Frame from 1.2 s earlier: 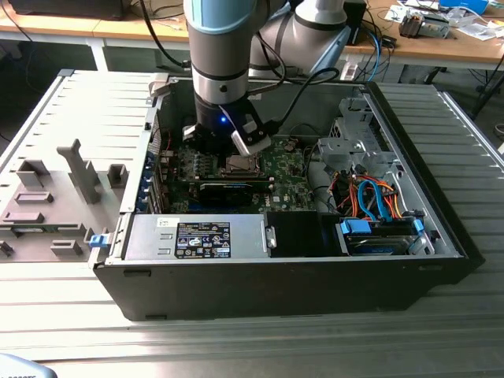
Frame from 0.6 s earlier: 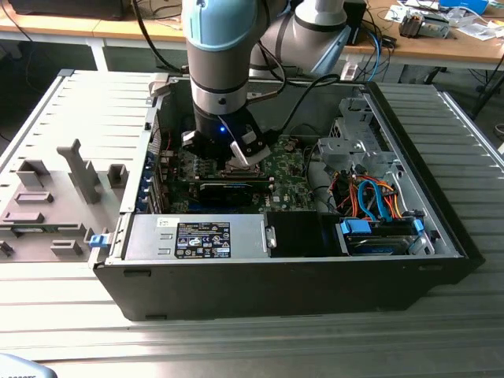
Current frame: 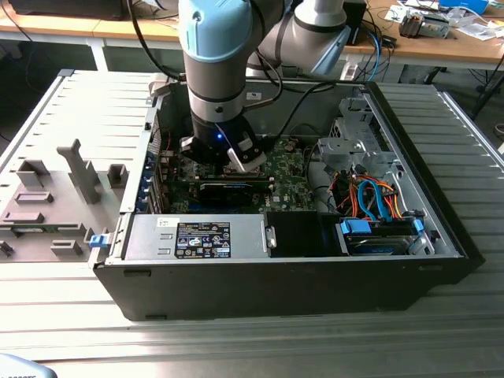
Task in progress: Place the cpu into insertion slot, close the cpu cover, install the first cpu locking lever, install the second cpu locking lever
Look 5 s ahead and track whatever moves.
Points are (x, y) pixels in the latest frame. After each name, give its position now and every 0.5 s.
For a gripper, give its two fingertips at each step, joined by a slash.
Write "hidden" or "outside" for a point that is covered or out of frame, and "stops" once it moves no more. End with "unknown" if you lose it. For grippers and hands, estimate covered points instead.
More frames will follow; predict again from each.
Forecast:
gripper: (220, 173)/(220, 173) (217, 176)/(217, 176) (216, 177)/(216, 177) (215, 177)/(215, 177) (215, 176)/(214, 176) (214, 175)/(214, 175) (214, 175)/(214, 175) (216, 172)/(216, 173) (226, 173)/(226, 173) (235, 173)/(234, 173) (241, 169)/(241, 169)

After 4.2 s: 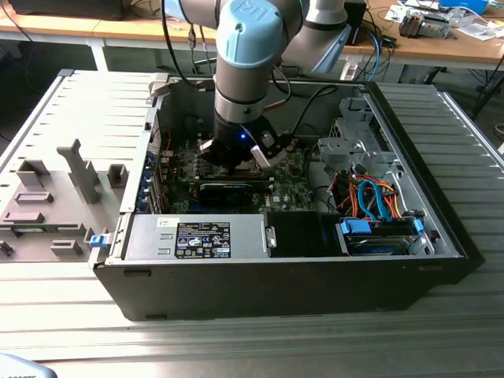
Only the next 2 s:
gripper: (230, 173)/(229, 173) (238, 172)/(238, 172) (241, 168)/(241, 168) (241, 165)/(241, 165) (241, 161)/(241, 161)

